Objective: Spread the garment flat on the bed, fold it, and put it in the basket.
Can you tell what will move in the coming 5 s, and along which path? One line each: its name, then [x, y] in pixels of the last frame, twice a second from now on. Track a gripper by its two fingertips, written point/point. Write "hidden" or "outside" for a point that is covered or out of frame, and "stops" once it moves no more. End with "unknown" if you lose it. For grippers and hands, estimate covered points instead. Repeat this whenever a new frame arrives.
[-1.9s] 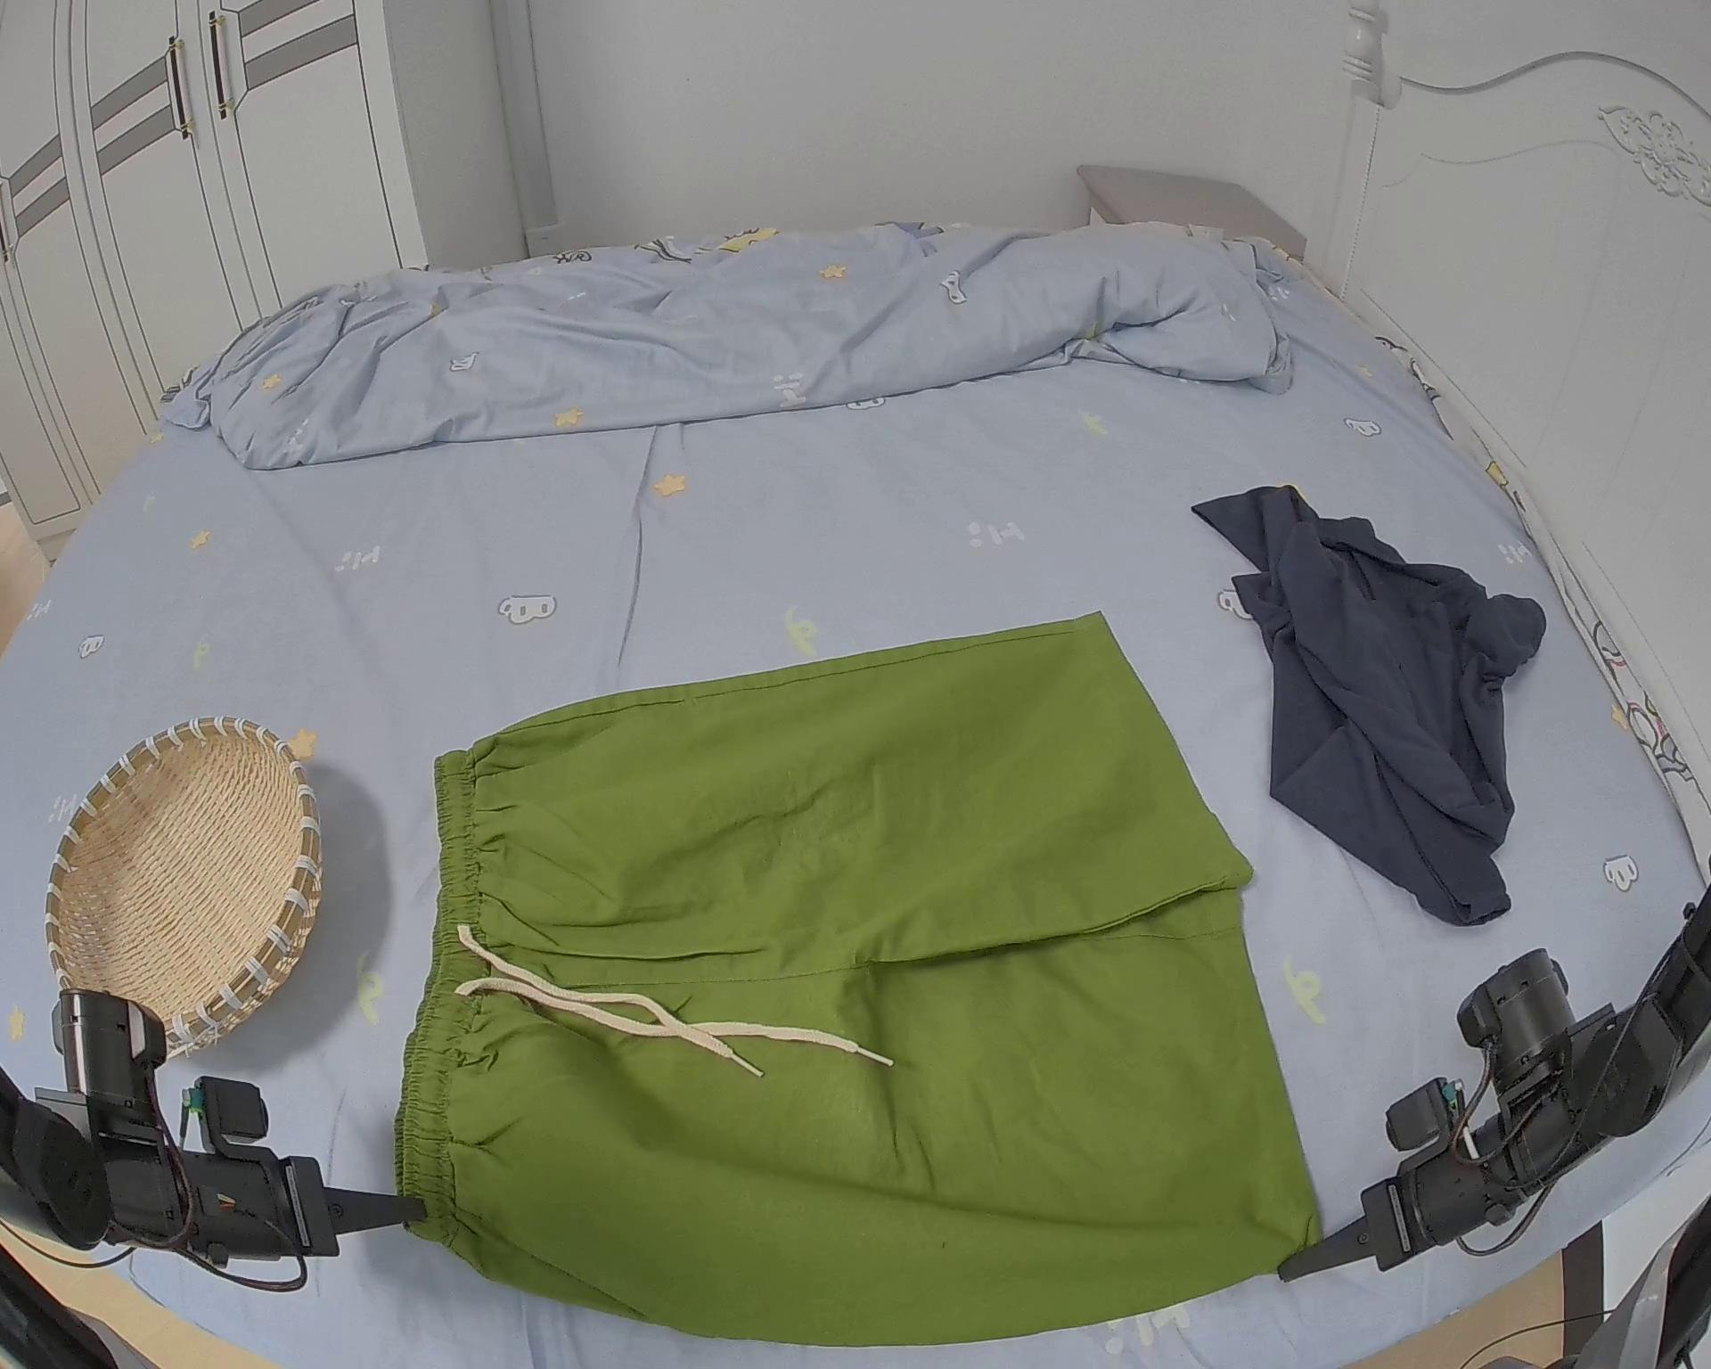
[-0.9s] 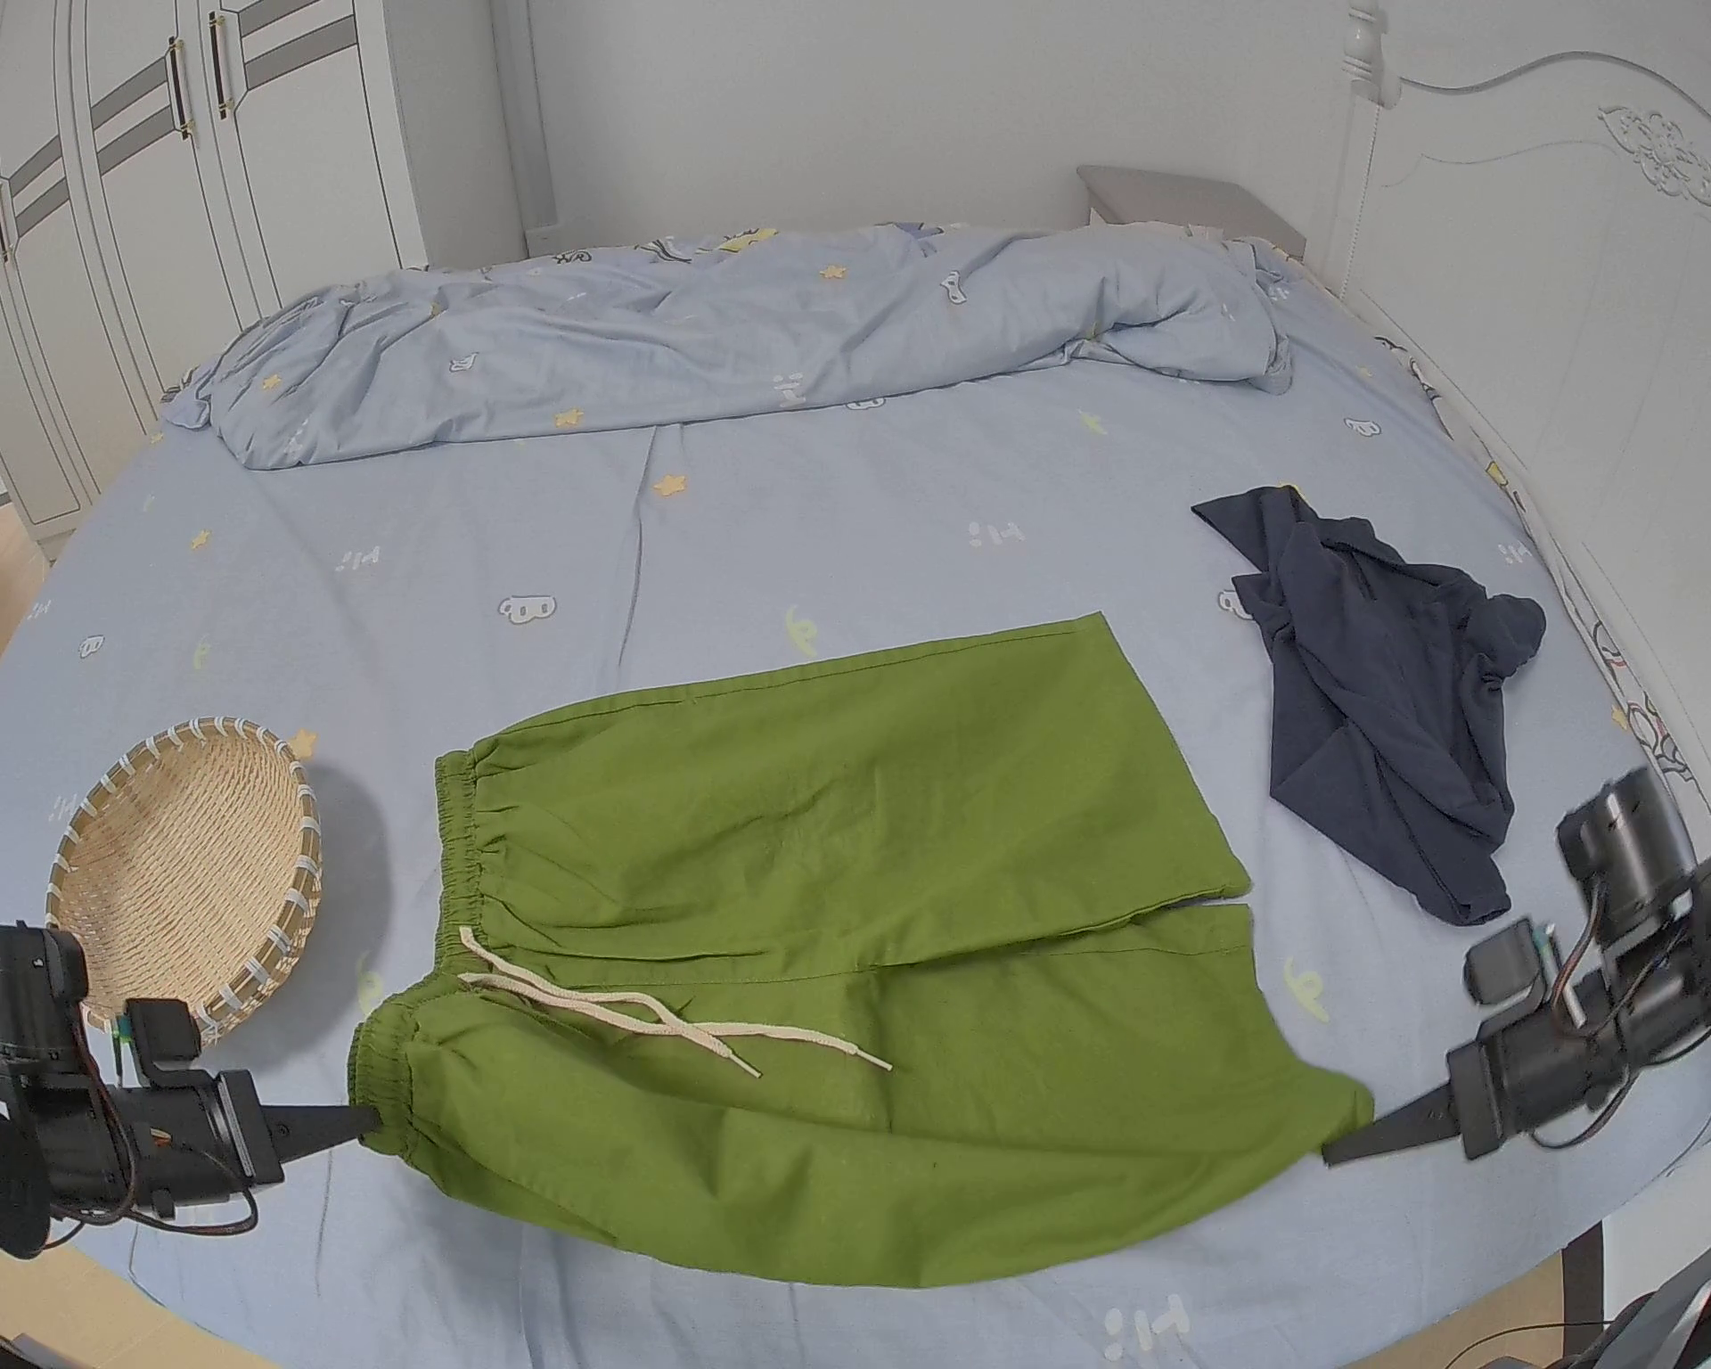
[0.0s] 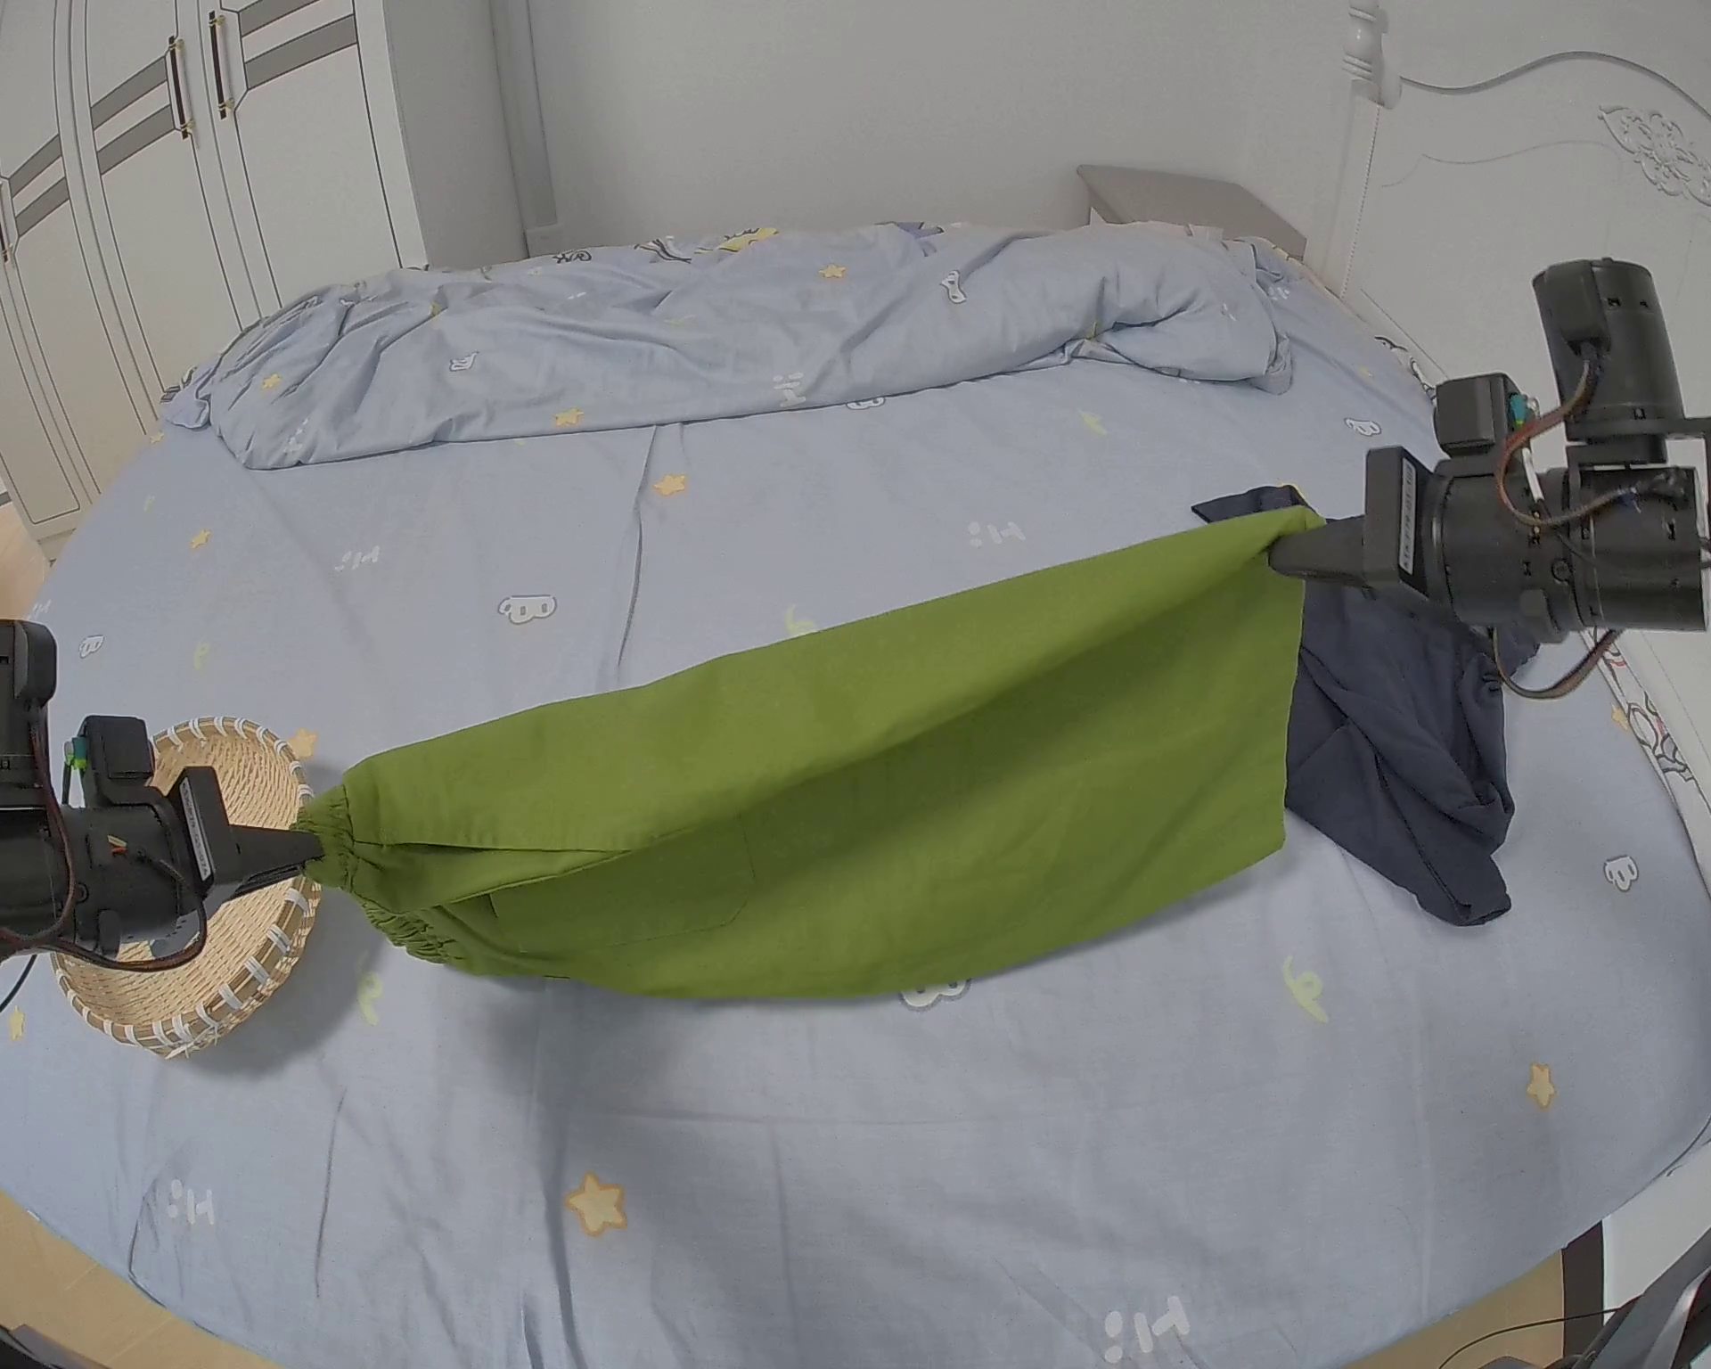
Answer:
robot's left gripper: [309, 847]/[315, 842] [335, 825]/[341, 821] [374, 793]/[380, 788] [399, 777]/[405, 773] [386, 780]/[392, 775] [388, 784]/[394, 779] [395, 780]/[407, 770] [380, 776]/[465, 712] [461, 781]/[553, 714] [483, 706]/[556, 628] [476, 721]/[544, 641]
robot's right gripper: [1277, 555]/[1286, 559] [1240, 518]/[1249, 522] [1229, 573]/[1237, 576] [1193, 573]/[1201, 576] [1167, 602]/[1175, 605] [1157, 623]/[1165, 625] [1148, 636]/[1165, 640] [1096, 638]/[1199, 662] [1112, 652]/[1214, 686] [1167, 618]/[1264, 665] [1195, 600]/[1289, 650]

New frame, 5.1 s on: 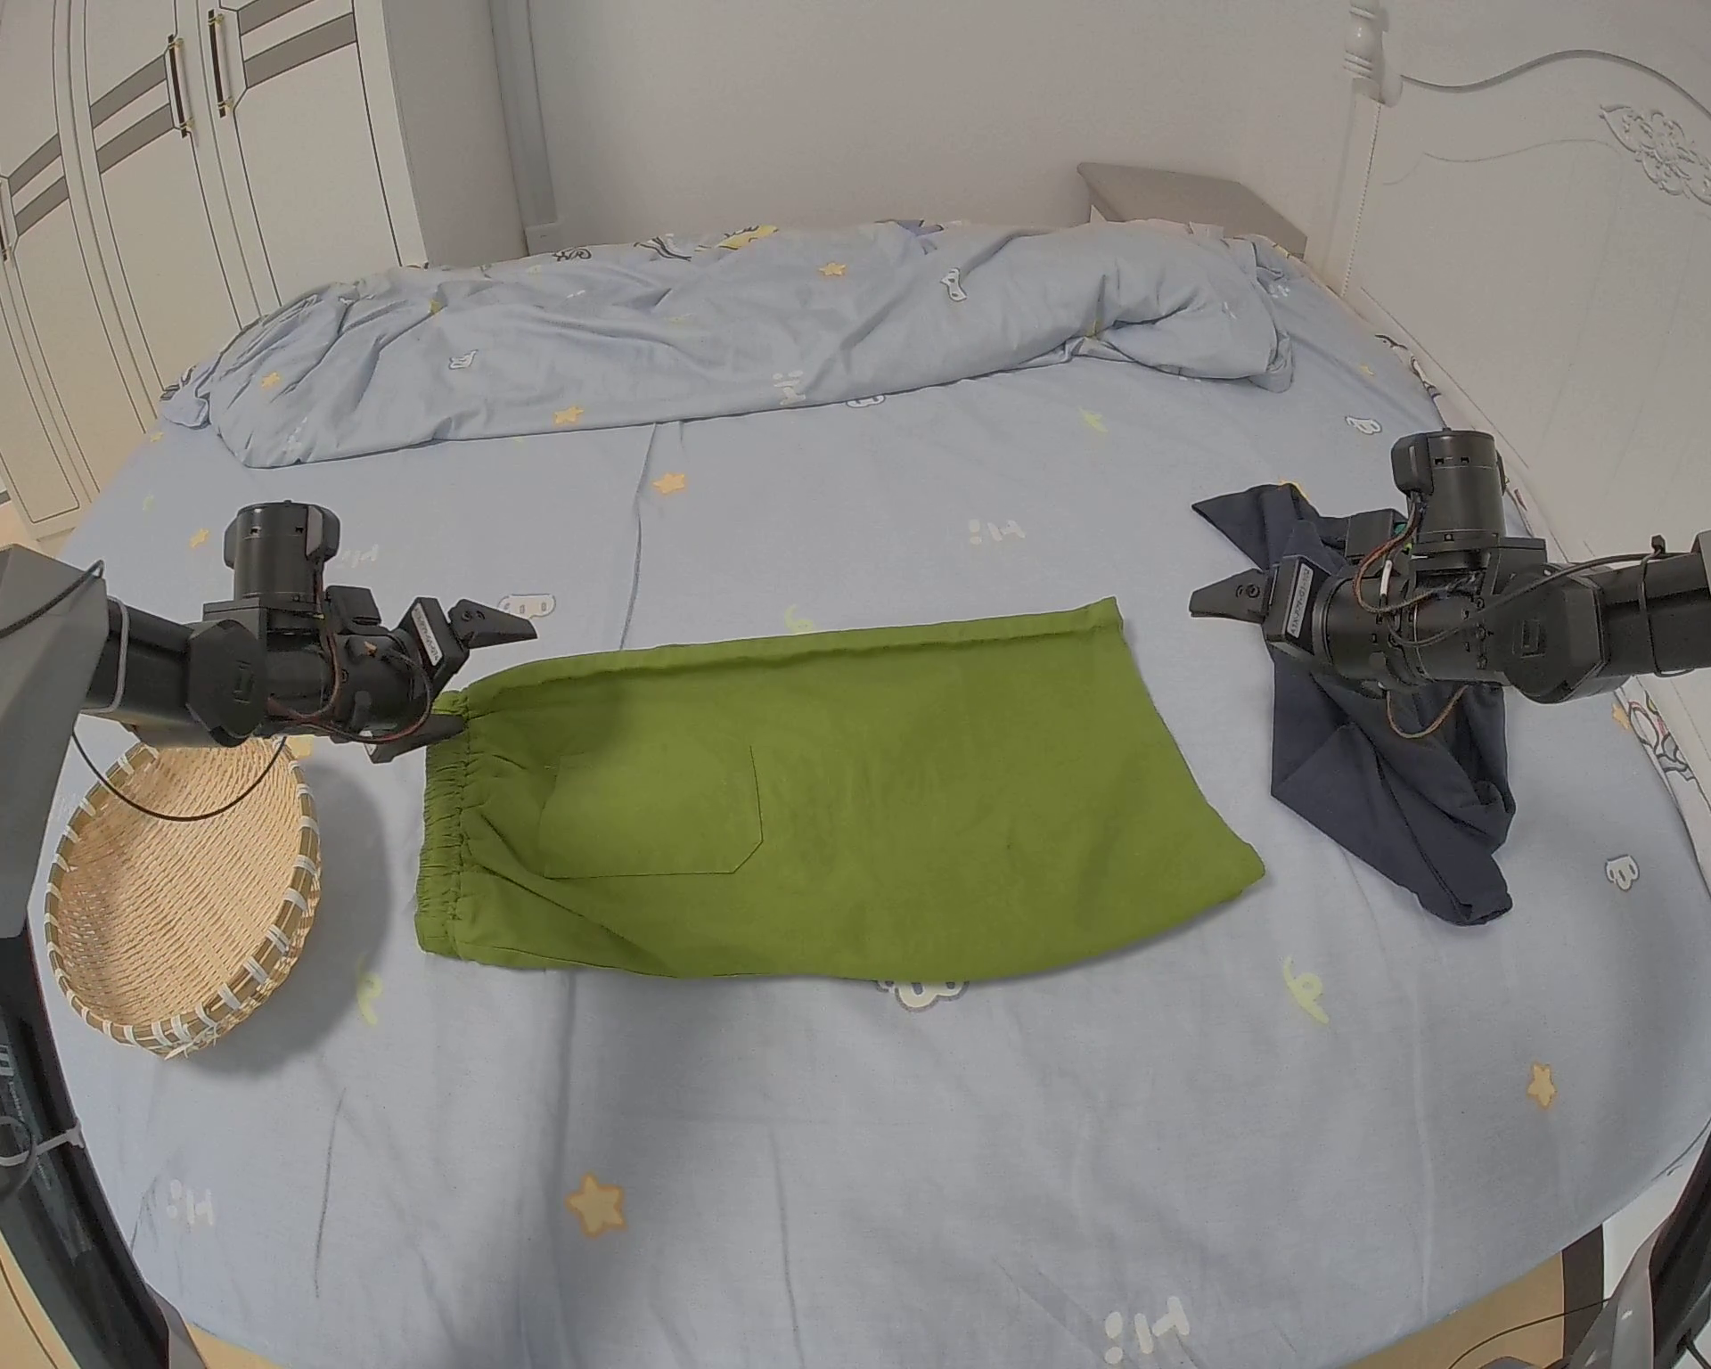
robot's left gripper: [461, 714]/[529, 631] [420, 808]/[492, 738] [428, 848]/[500, 787] [445, 855]/[515, 795] [464, 853]/[530, 794] [470, 853]/[520, 800] [479, 824]/[488, 814] [454, 784]/[463, 774] stops
robot's right gripper: [1195, 607]/[1289, 656] [1183, 641]/[1272, 689] [1181, 660]/[1271, 705] [1181, 660]/[1271, 706] [1180, 662]/[1270, 707] [1178, 665]/[1268, 710] [1177, 680]/[1268, 720] [1152, 775]/[1245, 804] [1121, 800]/[1206, 833] [1112, 817]/[1194, 851] [1165, 826]/[1172, 830]

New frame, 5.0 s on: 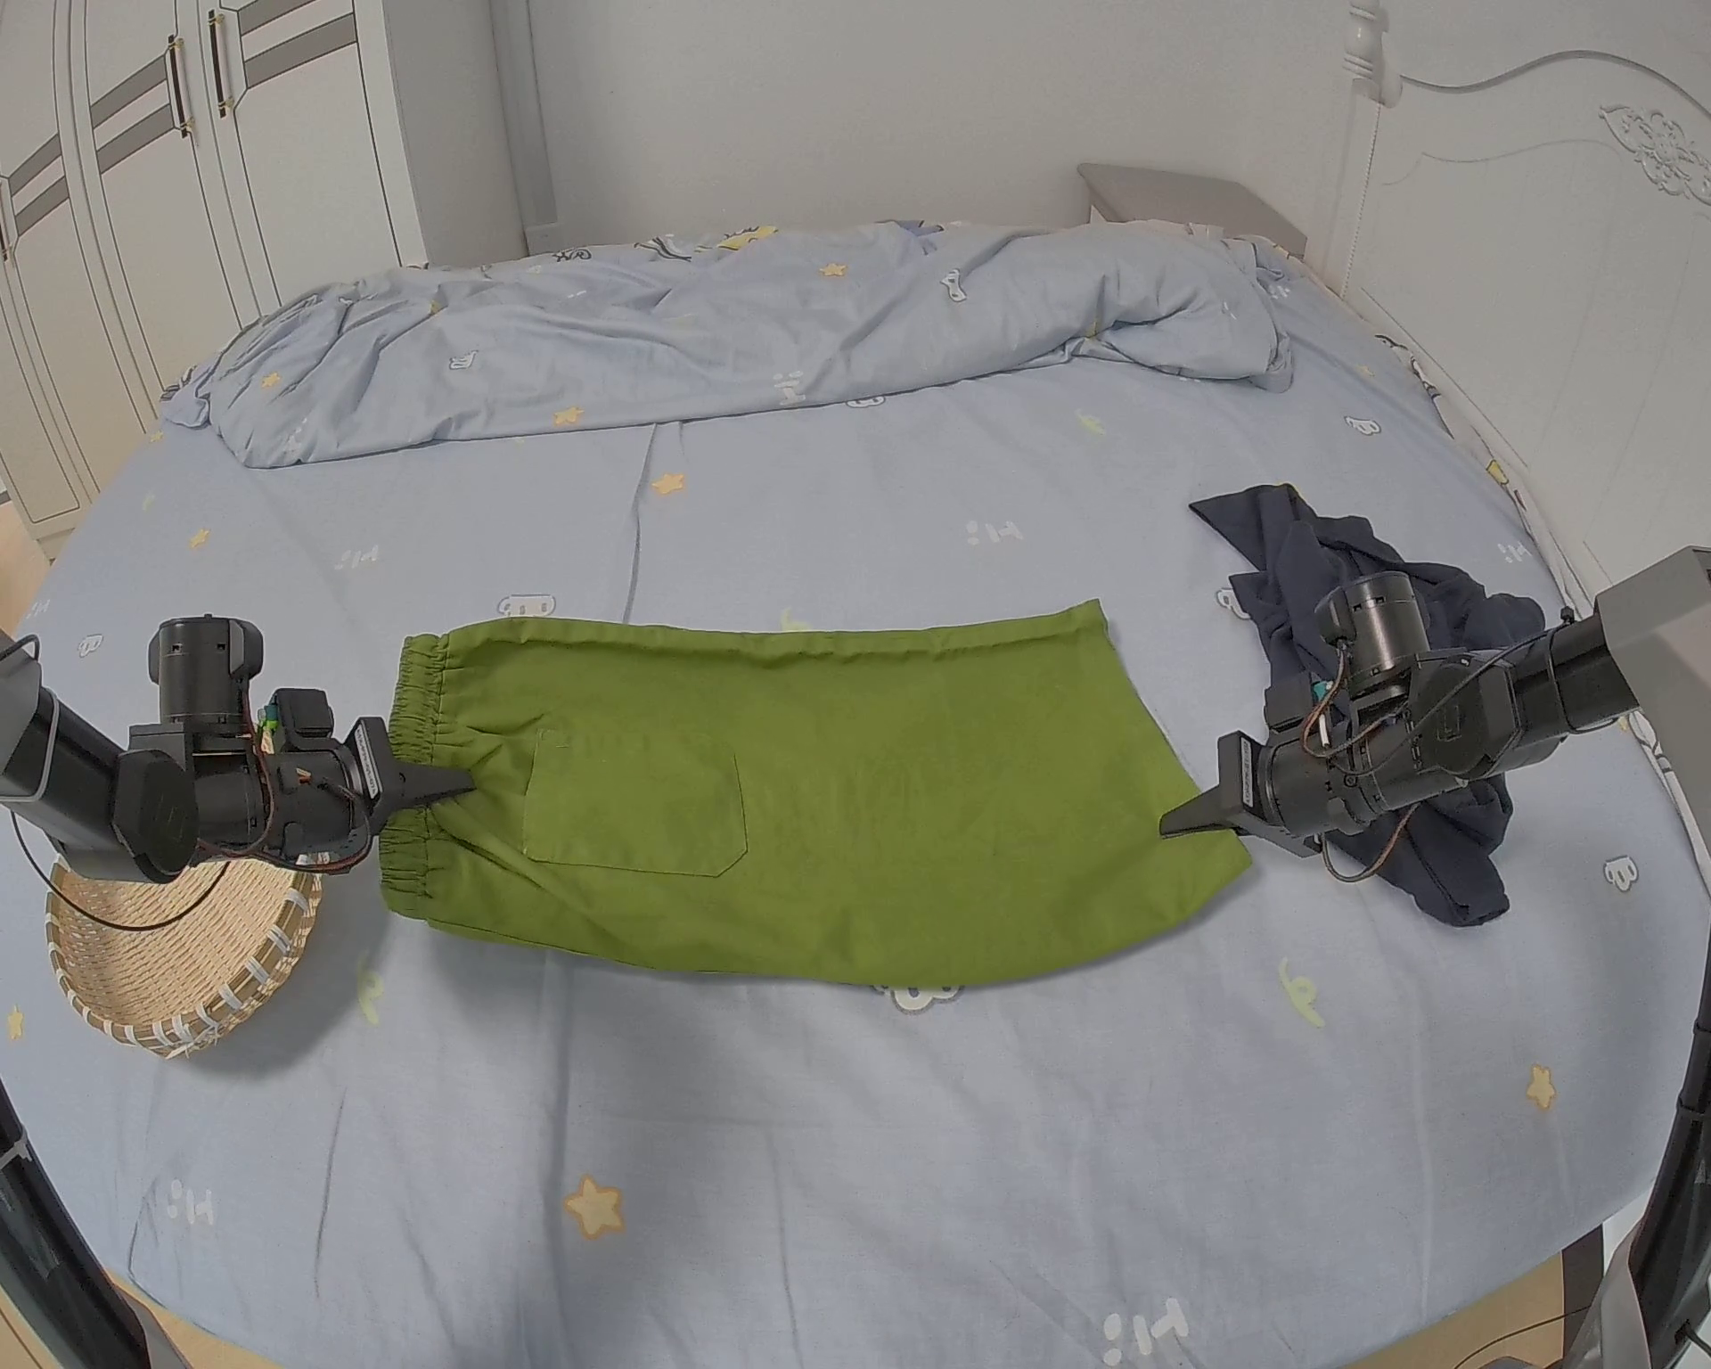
green shorts: [807, 794] [814, 825] [818, 923] [822, 1037] [795, 1080] [746, 1077] [724, 1070] [775, 1074] [867, 1084] [928, 1098] [941, 1107]
robot's left gripper: [458, 788]/[467, 777] [451, 834]/[461, 824] [431, 955]/[443, 949] [422, 1094]/[435, 1092] [395, 1074]/[407, 1073] [317, 1011]/[329, 1008] [308, 988]/[320, 983] [508, 973]/[530, 976] [794, 1003]/[825, 1006] [964, 1040]/[998, 1041] [1006, 994]/[1211, 968]
robot's right gripper: [1165, 826]/[1172, 830] [1194, 813]/[1201, 816] [1260, 1007]/[1269, 1009] [1269, 1137]/[1278, 1137] [1230, 1065]/[1322, 1071] [1273, 941]/[1365, 961] [1276, 944]/[1367, 964] [1279, 949]/[1370, 969] [1278, 961]/[1370, 980] [1276, 969]/[1368, 987] [1272, 977]/[1365, 995]

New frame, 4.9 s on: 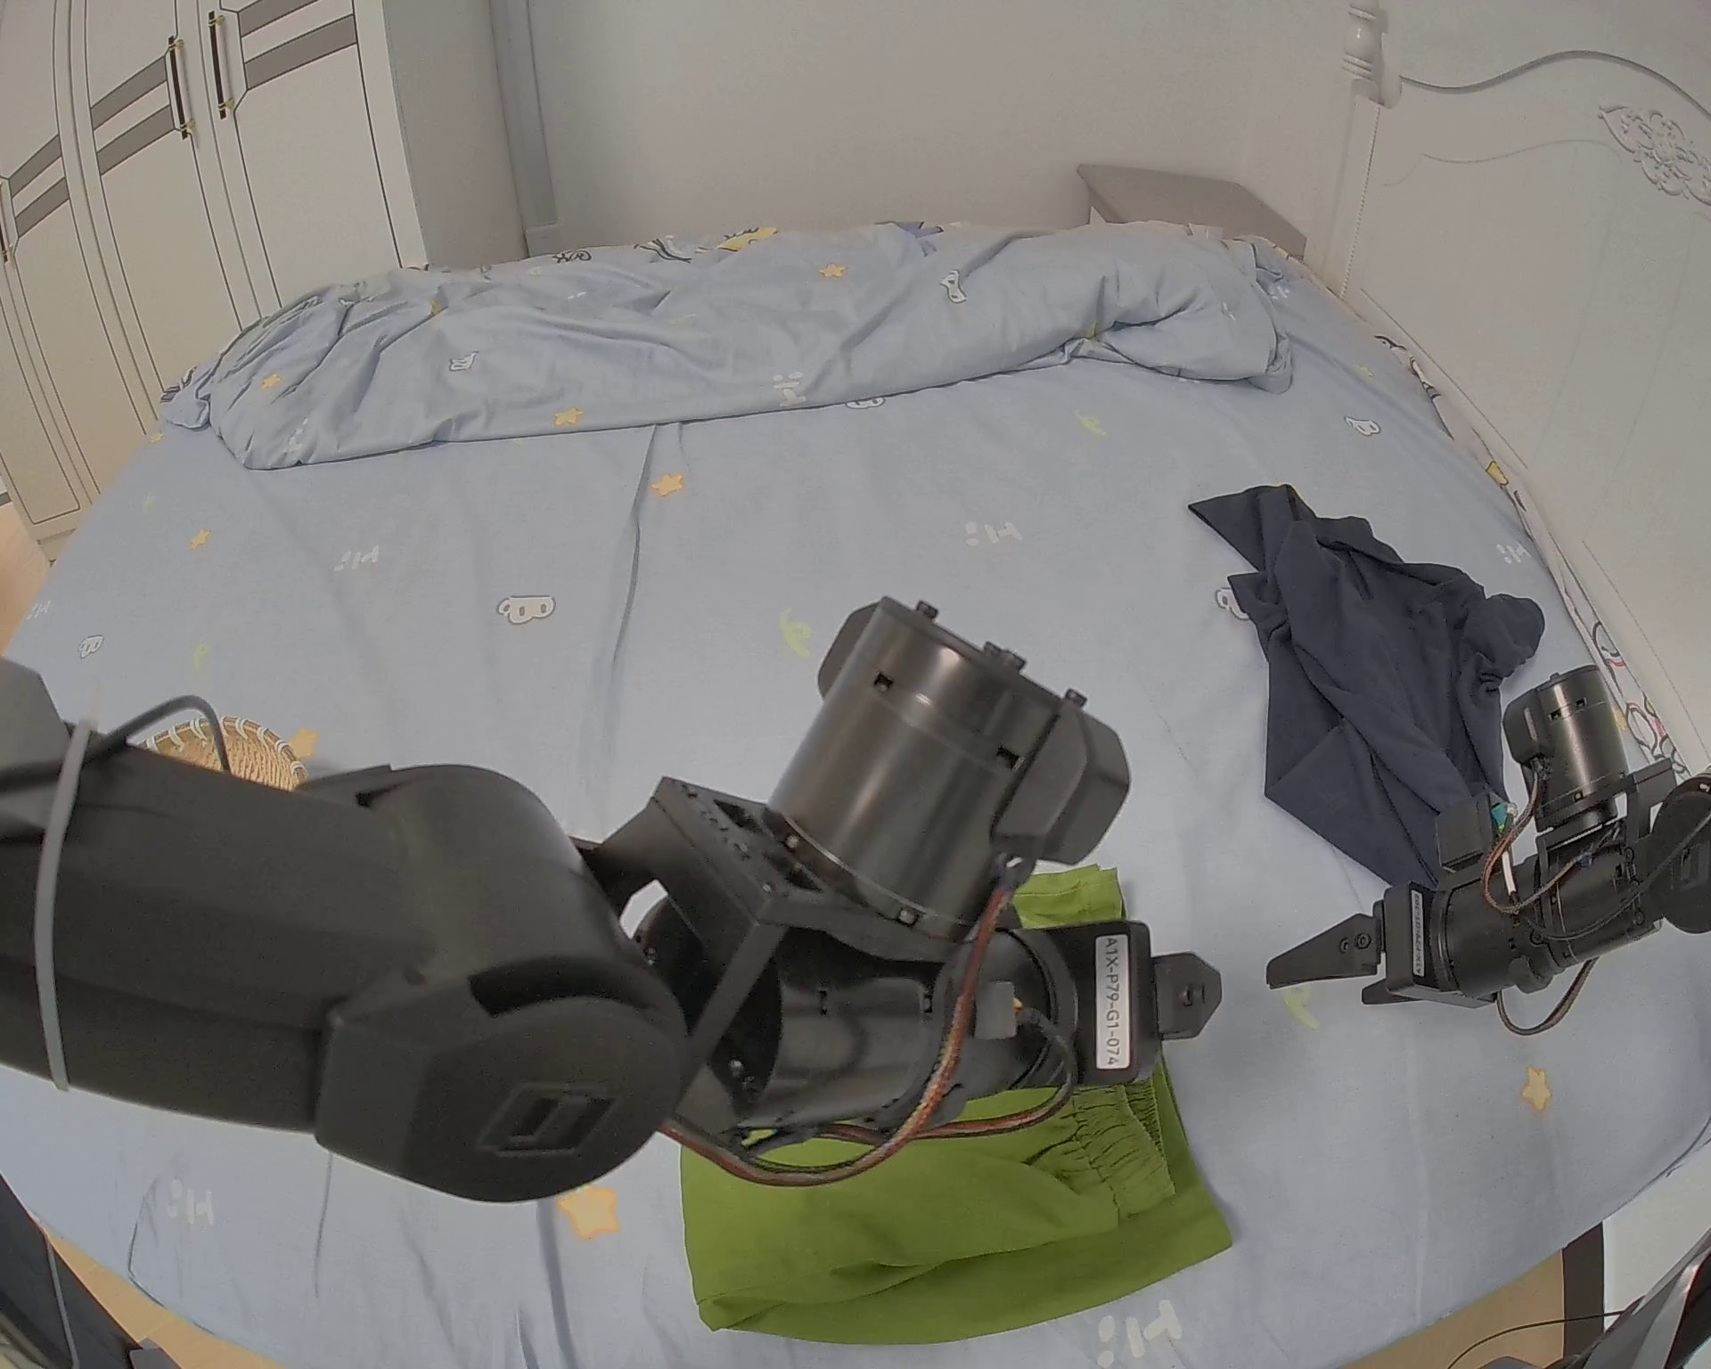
green shorts: [941, 1107] [941, 1107] [941, 1107] [943, 1107] [954, 1104] [929, 1104] [761, 1115] [639, 1062] [609, 1055] stops
robot's left gripper: [999, 996]/[1206, 979] [828, 1010]/[1004, 962] [633, 1052]/[733, 1007] [710, 1096]/[812, 1064] [811, 1105]/[913, 1064] [836, 1089]/[847, 1084] [668, 1108]/[680, 1104] [542, 1010]/[554, 1007] [535, 1016]/[547, 1013] [546, 1034]/[558, 1033] [568, 1058]/[585, 1065]

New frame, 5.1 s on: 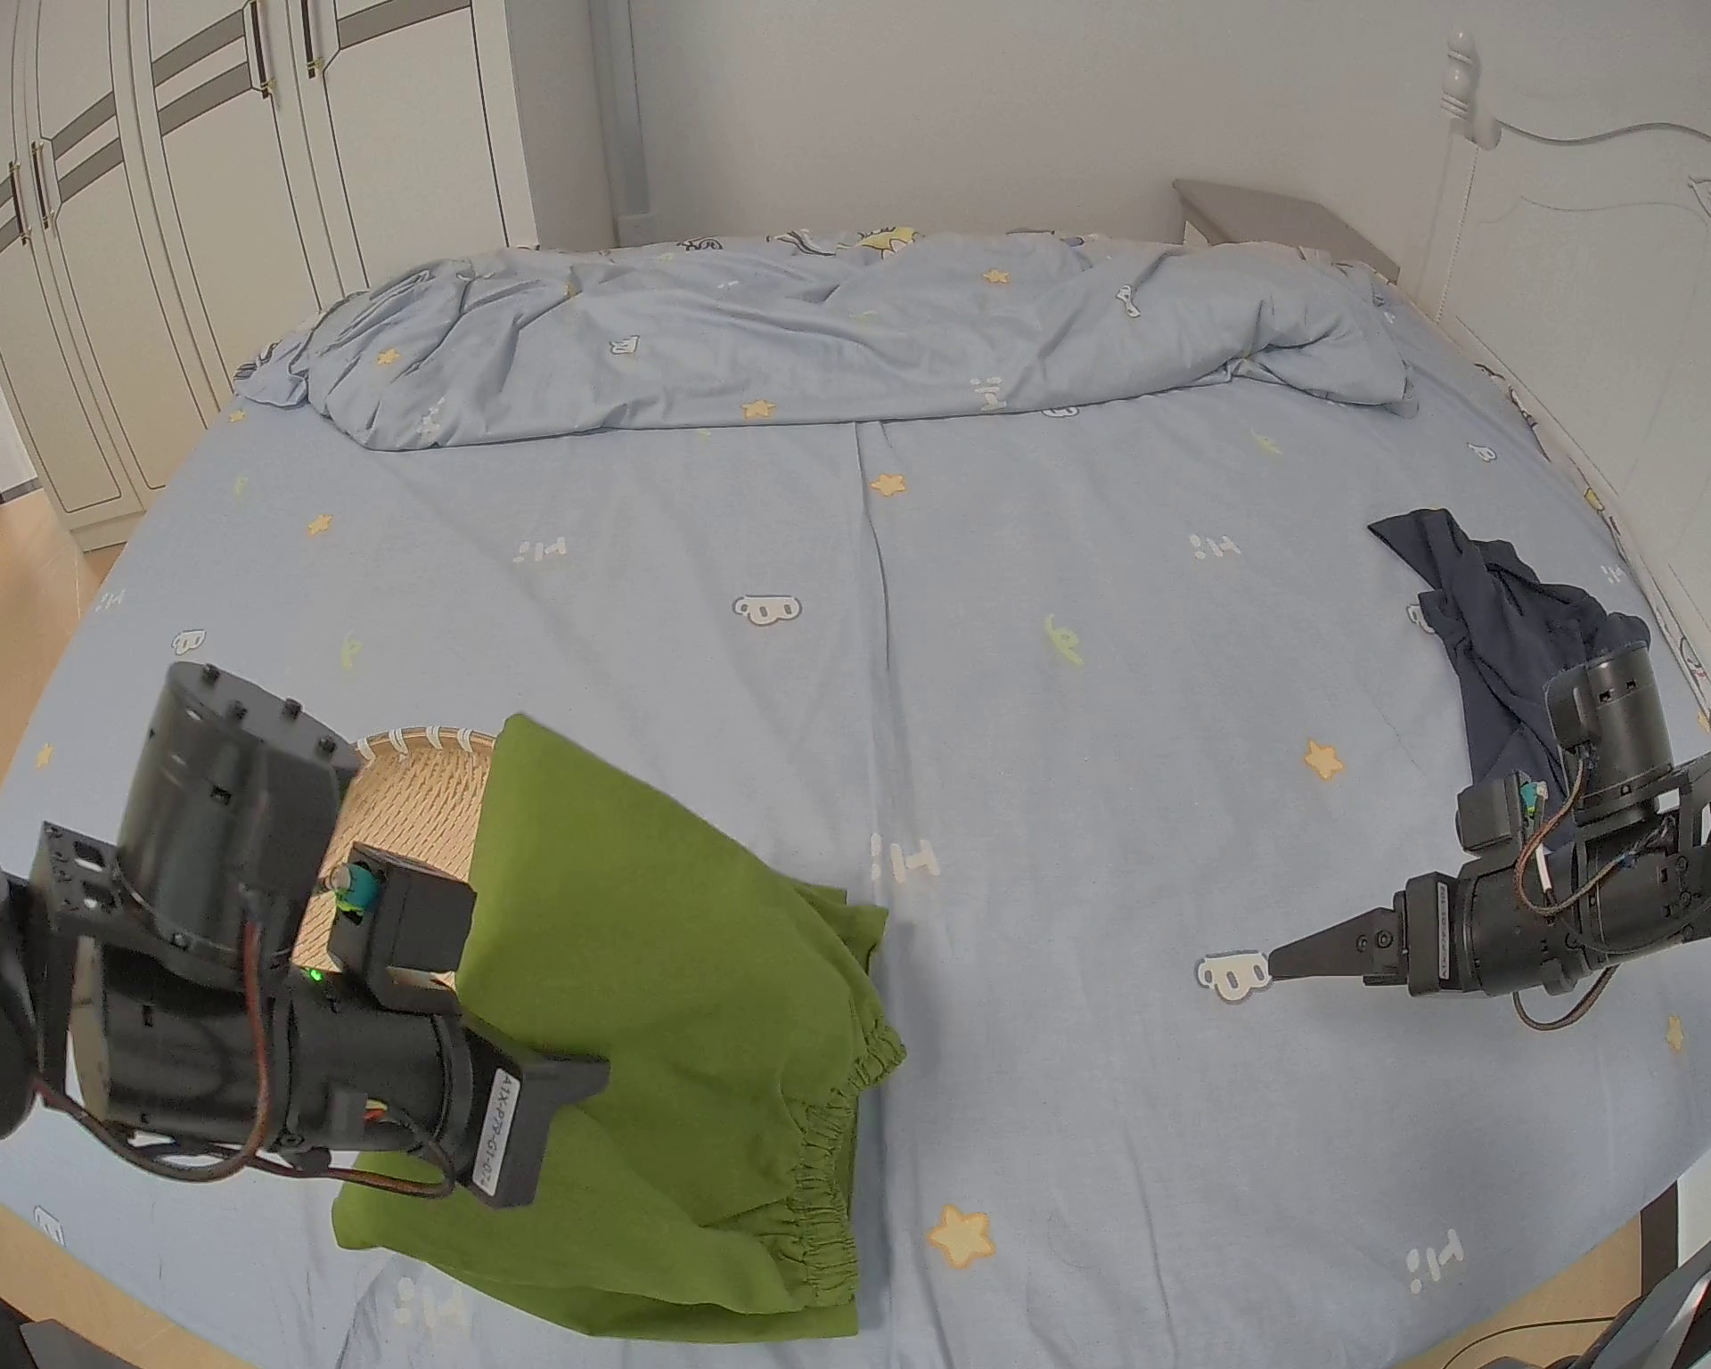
green shorts: [620, 1056] [532, 912] [411, 819] [400, 850] [411, 905] stops
robot's left gripper: [584, 1052]/[601, 1062] [470, 938]/[487, 954] [289, 744]/[303, 755] [313, 757]/[325, 760] [317, 870]/[327, 869] [332, 893]/[343, 891] [284, 878]/[367, 862] [199, 828]/[303, 812] [112, 941]/[220, 970] [135, 1164]/[256, 1242] [165, 1233]/[294, 1345]
robot's right gripper: [1275, 966]/[1367, 974] [1275, 967]/[1368, 975] [1274, 967]/[1367, 974] [1278, 963]/[1370, 971] [1273, 973]/[1365, 976] [1272, 974]/[1364, 976] [1273, 975]/[1365, 977] [1286, 966]/[1382, 966] [1470, 1008]/[1573, 968] [1660, 1105]/outside [1632, 1170]/outside

